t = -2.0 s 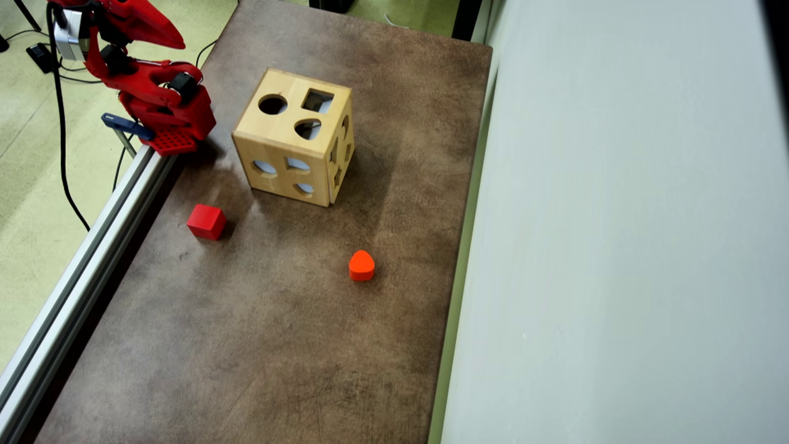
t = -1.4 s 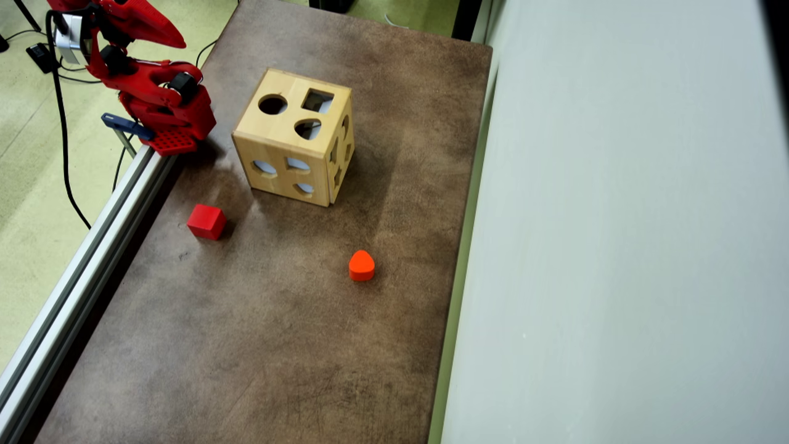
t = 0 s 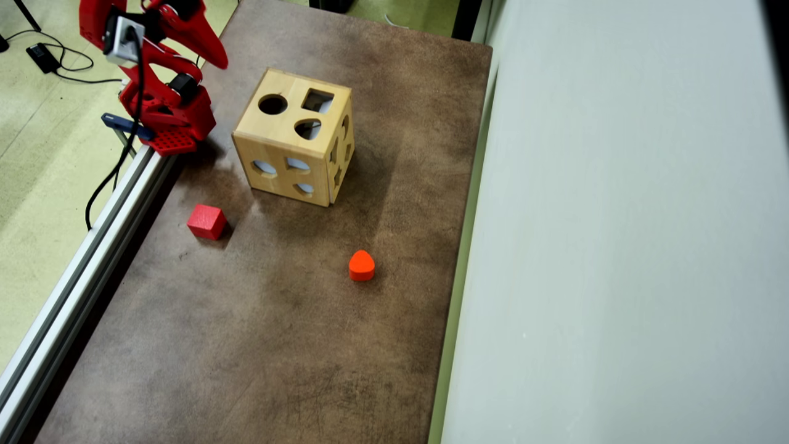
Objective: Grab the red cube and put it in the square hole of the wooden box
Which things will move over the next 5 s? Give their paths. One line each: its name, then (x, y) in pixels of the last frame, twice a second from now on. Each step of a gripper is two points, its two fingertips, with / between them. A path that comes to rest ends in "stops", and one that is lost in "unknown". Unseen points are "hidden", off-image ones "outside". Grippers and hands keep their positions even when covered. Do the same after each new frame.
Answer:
gripper: (236, 73)/(235, 74) (197, 142)/(197, 142) (177, 177)/(176, 177) (191, 208)/(191, 208) (193, 201)/(193, 202) (198, 219)/(198, 219) (208, 216)/(208, 217) (208, 213)/(208, 213) (191, 200)/(182, 214) (189, 197)/(171, 224) (192, 206)/(176, 233)

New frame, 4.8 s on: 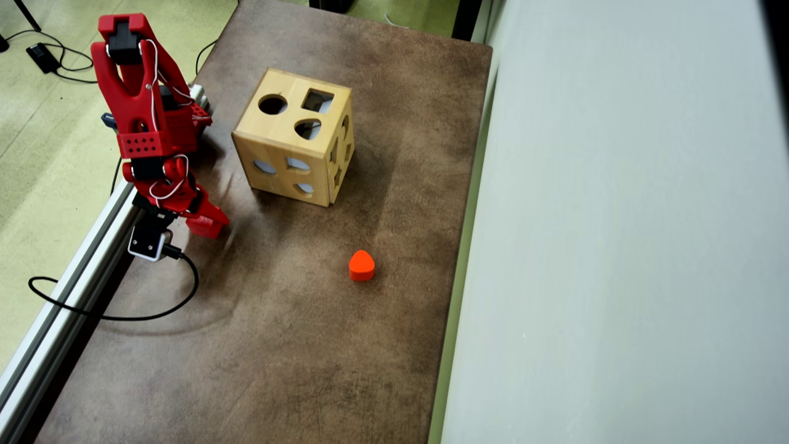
red cube: (205, 221) (200, 220) (198, 218) (192, 199) (175, 163) (172, 137) (214, 117) (270, 96) (297, 90) (313, 88) (314, 88)
gripper: (192, 205)/(175, 232) (192, 206)/(176, 232) (193, 206)/(183, 220) (190, 190)/(181, 205) (174, 157)/(163, 171) (167, 141)/(149, 149) (213, 115)/(196, 126) (271, 94)/(260, 108) (305, 87)/(296, 100) stops

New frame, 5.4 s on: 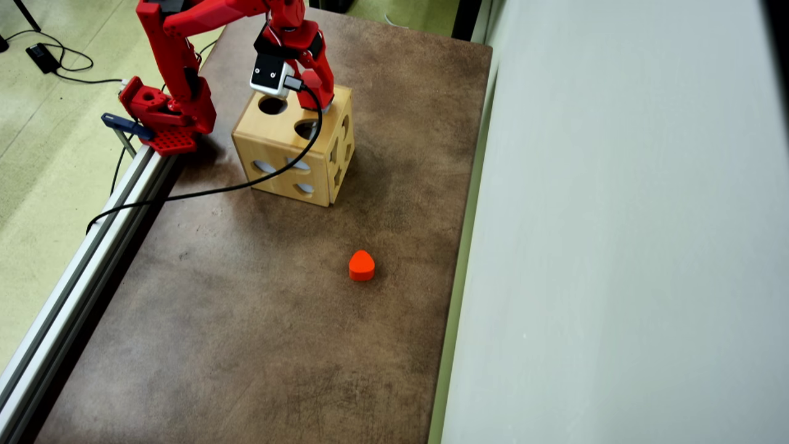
gripper: (308, 87)/(298, 100) (305, 90)/(295, 103) (306, 87)/(297, 99) (304, 87)/(294, 101) (302, 78)/(289, 97) outside/(198, 15) outside/(182, 11) outside/(131, 14) (158, 4)/(141, 31) (176, 18)/(160, 44) (186, 27)/(183, 31)

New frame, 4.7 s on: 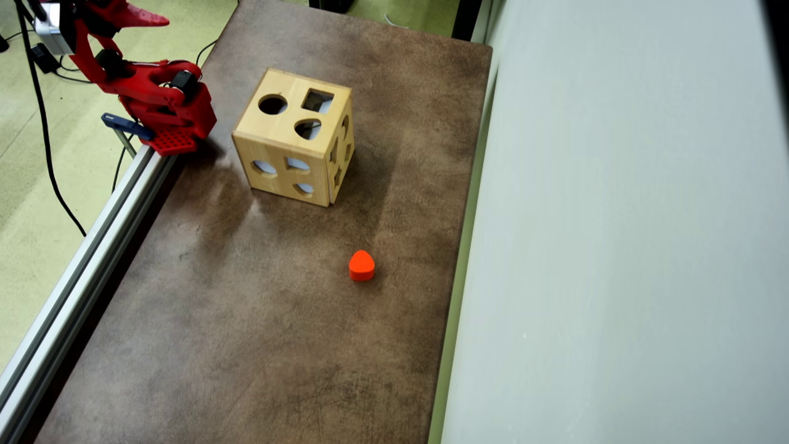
gripper: (183, 23)/(169, 45) (189, 30)/(188, 31) (198, 42)/(198, 42) stops

